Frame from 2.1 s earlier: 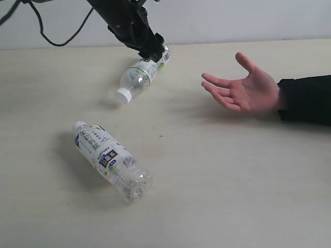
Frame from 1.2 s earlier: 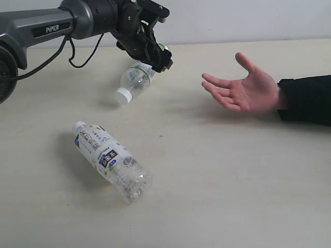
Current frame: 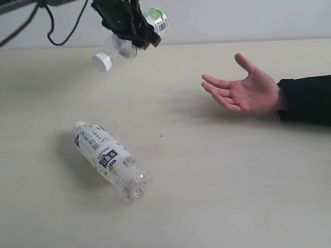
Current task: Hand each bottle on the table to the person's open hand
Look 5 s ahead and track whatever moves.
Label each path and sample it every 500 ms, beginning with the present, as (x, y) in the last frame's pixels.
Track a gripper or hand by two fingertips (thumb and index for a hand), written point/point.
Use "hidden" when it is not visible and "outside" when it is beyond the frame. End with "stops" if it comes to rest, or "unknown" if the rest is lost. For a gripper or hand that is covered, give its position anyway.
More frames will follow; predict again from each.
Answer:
clear bottle with green lime label: (132, 40) (142, 18) (226, 29) (252, 73) (256, 94) (251, 97) (252, 101) (252, 105) (252, 105) (252, 104) (251, 102)
person's hand with black sleeve: (237, 55)/(203, 76) (237, 55)/(203, 76) (238, 56)/(203, 77) (238, 57)/(203, 79) (245, 61)/(205, 79) (252, 66)/(207, 80) (256, 73)/(210, 85) (260, 84)/(217, 97) (260, 85)/(217, 99) (260, 85)/(216, 100) (258, 82)/(213, 99)
robot's left gripper: (126, 34)/(147, 47) (139, 4)/(162, 27) (231, 13)/(225, 55) (280, 62)/(246, 82) (262, 82)/(232, 95) (261, 81)/(232, 94) (263, 86)/(234, 99) (262, 92)/(234, 105) (262, 91)/(235, 105) (263, 90)/(232, 106) (260, 86)/(230, 103)

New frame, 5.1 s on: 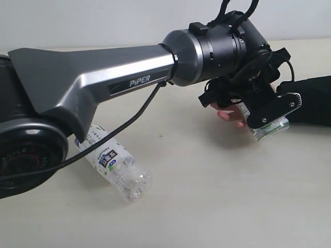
clear bottle with green lime label: (251, 101) (250, 93) (296, 42) hidden hidden hidden hidden hidden hidden hidden hidden
person's hand with black sleeve: (258, 81)/(213, 98) (253, 74)/(214, 89) (292, 25)/(261, 30) outside outside outside outside outside outside (242, 48)/(209, 67) (244, 50)/(207, 73)
robot's left gripper: (260, 82)/(229, 99) (271, 58)/(238, 82) (234, 43)/(231, 50) (207, 39)/(208, 39) (134, 89)/(135, 90) (46, 127)/(46, 128) (53, 142)/(53, 142) (52, 140)/(53, 141) (53, 145)/(53, 145) (53, 147)/(53, 147) (9, 83)/(10, 84)

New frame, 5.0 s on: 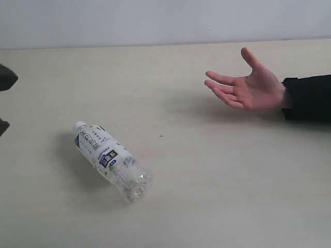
clear Suntory bottle with white and blue label: (112, 161) (112, 161) (112, 161) (112, 161) (112, 161) (112, 161) (112, 162) (105, 161) (110, 146) (201, 83) (238, 86)
person's hand with black sleeve: (244, 50)/(207, 73) (243, 51)/(207, 75) (243, 52)/(207, 75) (243, 52)/(207, 75) (243, 52)/(206, 74) (243, 52)/(206, 74) (243, 52)/(206, 75) (242, 52)/(206, 75) (242, 53)/(206, 75) (241, 55)/(206, 76) (244, 61)/(209, 83)
robot's left gripper: (13, 80)/(13, 80) (51, 135)/(52, 136) (75, 134)/(75, 134) (105, 135)/(105, 136) (110, 128)/(87, 162) (117, 136)/(95, 168) (121, 145)/(99, 176) (122, 151)/(104, 180) (129, 138)/(108, 166) (217, 71)/(190, 103) (257, 80)/(228, 105)

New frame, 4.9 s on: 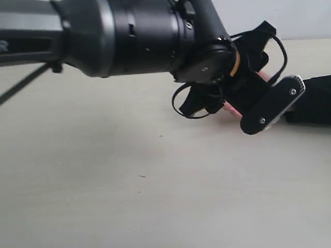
clear Suntory bottle with white and blue label: (238, 86) hidden hidden hidden hidden hidden (251, 54) (265, 44) hidden hidden hidden
person's hand with black sleeve: (242, 57)/(207, 79) (253, 76)/(216, 101) (259, 83)/(222, 104) (259, 83)/(223, 105) (260, 84)/(223, 106) (257, 65)/(224, 84) (254, 47)/(224, 62) (264, 37)/(243, 51) outside outside outside
robot's left gripper: (251, 73)/(222, 100) (268, 91)/(238, 111) (267, 96)/(237, 114) (268, 97)/(239, 114) (265, 96)/(228, 120) (260, 59)/(226, 96) (199, 44)/(193, 94) (196, 68)/(196, 70) (172, 81)/(173, 82) (145, 125)/(145, 125) (75, 140)/(76, 140)

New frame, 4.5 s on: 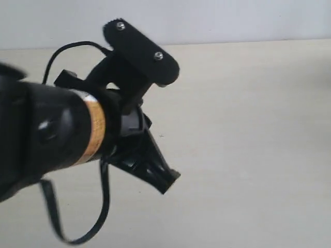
robot's left gripper: (145, 125)/(145, 125) (75, 140)/(76, 140) (56, 137)/(57, 138) outside outside outside outside outside stops

